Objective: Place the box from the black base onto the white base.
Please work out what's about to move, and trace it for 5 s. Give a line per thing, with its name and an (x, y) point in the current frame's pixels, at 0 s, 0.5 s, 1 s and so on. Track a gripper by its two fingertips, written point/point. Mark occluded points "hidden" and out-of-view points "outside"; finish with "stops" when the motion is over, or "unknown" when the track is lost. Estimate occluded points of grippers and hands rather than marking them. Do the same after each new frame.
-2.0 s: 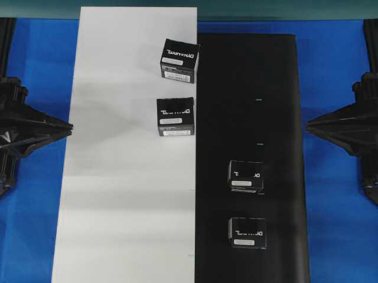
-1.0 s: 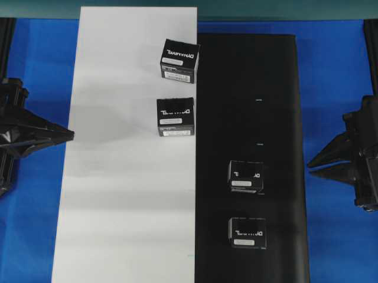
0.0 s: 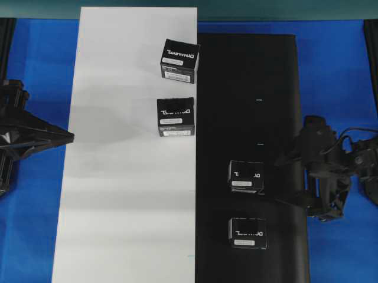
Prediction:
small black Dynamixel box: (246, 176) (246, 176) (246, 176) (246, 177) (246, 177) (247, 175) (239, 179) (197, 178) (179, 172) (176, 173) (176, 172)
robot's left gripper: (71, 133)/(71, 134) (71, 135)/(71, 135) (71, 138)/(71, 138) (69, 137)/(69, 137) (69, 138)/(69, 138) (70, 138)/(70, 138) (69, 139)/(69, 139) (69, 141)/(69, 141) (68, 143)/(68, 143) (64, 142)/(64, 142) (64, 142)/(64, 142)
robot's right gripper: (278, 204)/(276, 164) (262, 200)/(263, 161) (242, 199)/(243, 162) (239, 201)/(240, 163) (244, 199)/(244, 168) (246, 193)/(246, 169) (240, 200)/(238, 172) (191, 201)/(190, 172) (179, 193)/(180, 164) (176, 193)/(177, 165) (178, 197)/(179, 152)

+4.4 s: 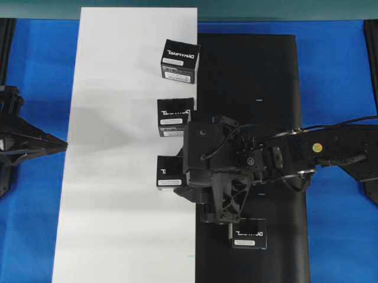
robot's right gripper: (177, 193)/(177, 165) (177, 193)/(178, 158) (184, 198)/(185, 150) (225, 191)/(225, 143) (270, 186)/(267, 137) (298, 183)/(292, 134) (298, 183)/(292, 133) (298, 183)/(292, 133) (298, 185)/(291, 135) (299, 187)/(292, 138) (302, 186)/(295, 137)

